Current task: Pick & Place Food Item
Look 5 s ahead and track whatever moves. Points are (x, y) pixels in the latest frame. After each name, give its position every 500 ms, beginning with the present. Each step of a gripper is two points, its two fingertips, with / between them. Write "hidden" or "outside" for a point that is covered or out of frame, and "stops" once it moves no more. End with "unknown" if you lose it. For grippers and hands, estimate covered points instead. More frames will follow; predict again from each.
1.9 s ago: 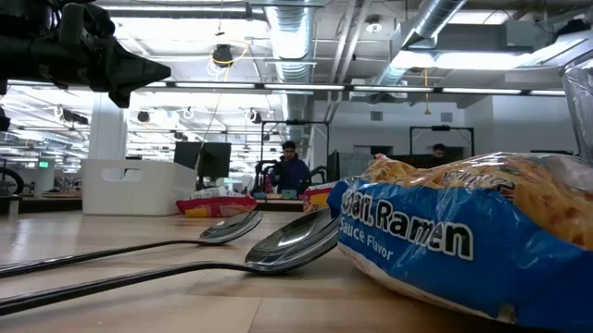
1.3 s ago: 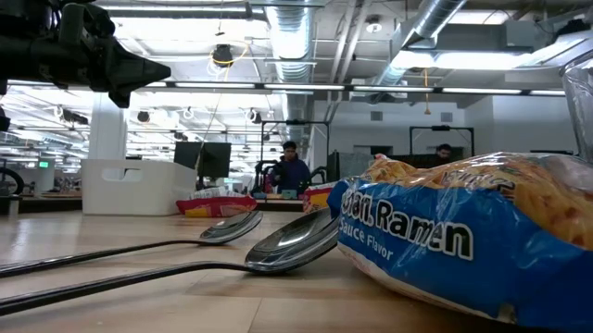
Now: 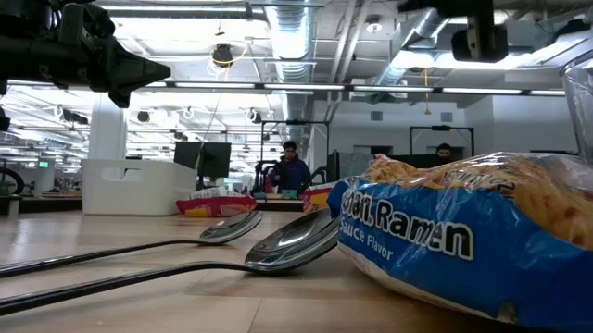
robot's right gripper: (399, 12)/(399, 12) (431, 98)/(431, 98) (541, 150)/(541, 150) (546, 165)/(546, 165) (532, 167)/(535, 168) (530, 196)/(550, 197) (508, 184)/(535, 187) (509, 185)/(537, 187) (516, 202)/(546, 205) (502, 207)/(530, 211) (497, 206)/(537, 211)

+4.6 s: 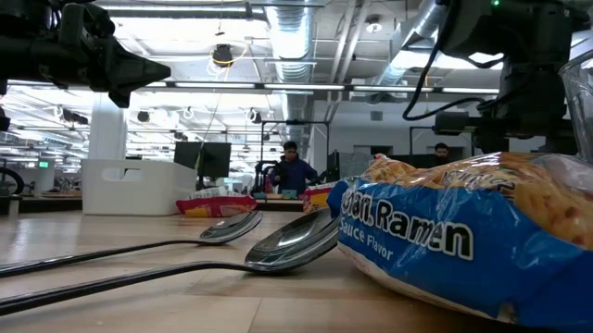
robot's right gripper: (503, 207)/(531, 211) (492, 205)/(539, 212) (490, 205)/(538, 212) (523, 209)/(565, 211) (517, 209)/(557, 212) (519, 213)/(559, 215) (532, 221)/(558, 223) (541, 222)/(553, 222) (555, 216)/(556, 216) (551, 145)/(551, 145) (498, 79)/(498, 79)

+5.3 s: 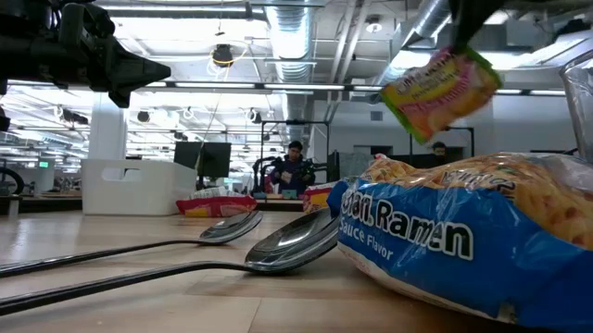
yellow and pink ramen packet: (440, 93) (426, 99) (431, 114) (423, 129) (416, 142) (422, 149) (424, 150) hidden hidden hidden hidden
robot's right gripper: (454, 55)/(454, 55) (432, 72)/(432, 72) (442, 89)/(442, 89) (441, 103)/(441, 103) (431, 116)/(431, 116) (437, 127)/(437, 127) (435, 126)/(435, 126) (450, 147)/(450, 147) (457, 155)/(457, 155) (462, 155)/(475, 152) (423, 131)/(434, 131)

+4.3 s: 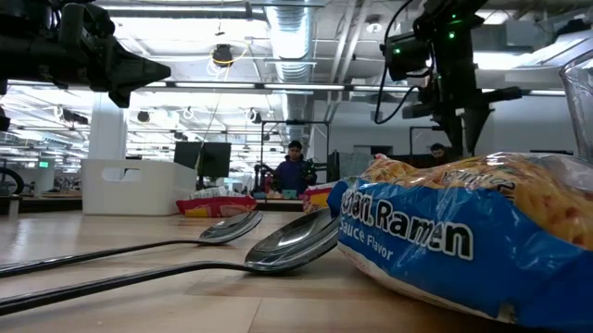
robot's right gripper: (459, 155)/(468, 154) (445, 144)/(458, 142) (390, 100)/(399, 104) (385, 73)/(394, 78) (400, 62)/(411, 69) (471, 75)/(481, 78) (448, 79)/(455, 84) (485, 133)/(488, 134) (528, 194)/(527, 195) (541, 206)/(537, 207) (533, 206)/(529, 207)

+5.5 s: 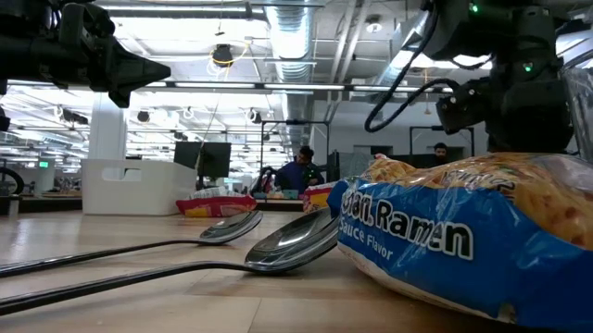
metal utensil: hidden hidden hidden hidden hidden hidden (307, 25) (296, 47) (286, 69) (276, 92) (266, 73)
robot's left gripper: (170, 73)/(170, 73) (170, 73)/(170, 73) (170, 73)/(170, 73) (171, 73)/(170, 73) (171, 73)/(170, 73) (170, 73)/(170, 73) (170, 73)/(170, 73) (171, 75)/(171, 75) (172, 67)/(172, 67) (171, 47)/(171, 47) (182, 66)/(182, 66)
robot's right gripper: (530, 209)/(526, 210) (553, 231)/(548, 231) (557, 240)/(552, 239) (555, 240)/(555, 239) (514, 208)/(514, 208) (408, 113)/(408, 114) (307, 29)/(308, 31) (318, 45)/(319, 47) (315, 73)/(316, 74) (279, 91)/(279, 92) (267, 66)/(268, 67)

